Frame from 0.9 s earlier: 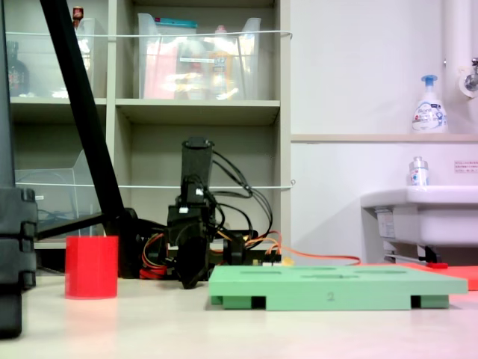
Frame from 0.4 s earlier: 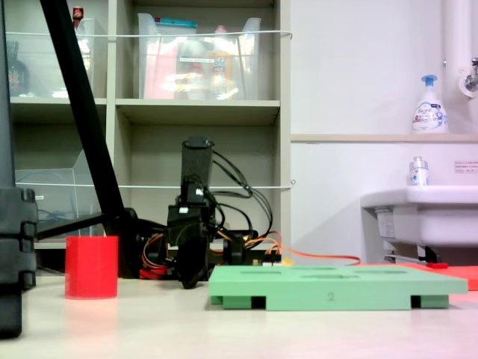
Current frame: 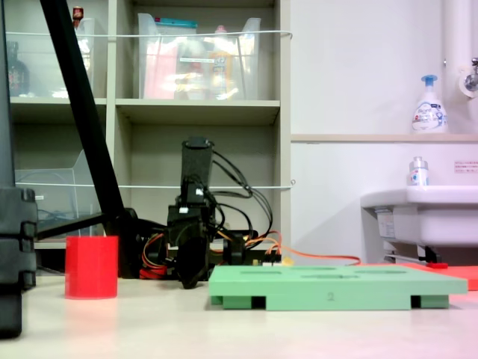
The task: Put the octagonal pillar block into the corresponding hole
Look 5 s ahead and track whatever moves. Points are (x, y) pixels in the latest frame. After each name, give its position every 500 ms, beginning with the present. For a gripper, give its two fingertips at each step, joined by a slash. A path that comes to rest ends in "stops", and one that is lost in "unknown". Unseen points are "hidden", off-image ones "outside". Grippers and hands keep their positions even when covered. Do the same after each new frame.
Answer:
red octagonal pillar block: (91, 267) (91, 267) (91, 267) (91, 267) (91, 267) (92, 267) (95, 266) (172, 232) (249, 212) (324, 237) (372, 237)
black robot gripper: (186, 286)/(191, 286) (133, 250)/(190, 236) (116, 194)/(167, 206) (58, 200)/(143, 231) (45, 224)/(132, 257) (44, 242)/(125, 269) (61, 251)/(125, 263) (143, 216)/(203, 226) (224, 197)/(281, 201) (296, 229)/(353, 220) (340, 233)/(397, 218)

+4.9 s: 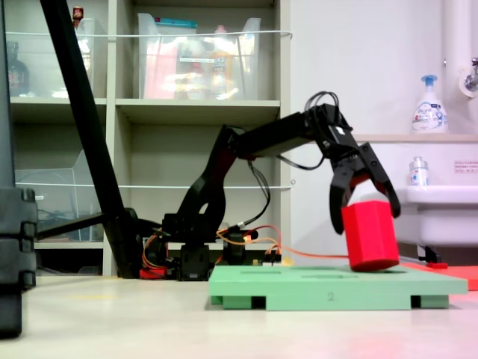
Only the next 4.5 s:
red octagonal pillar block: (370, 236) (376, 240) (381, 242) (381, 243) (380, 250) (382, 264) stops
black robot gripper: (339, 233)/(396, 216) (344, 237)/(402, 223) (348, 240)/(406, 229) (349, 241)/(406, 230) (348, 247)/(406, 237) (334, 260)/(411, 257) (264, 146)/(322, 164) (186, 54)/(223, 92) (156, 179)/(192, 214) (194, 287)/(199, 287)

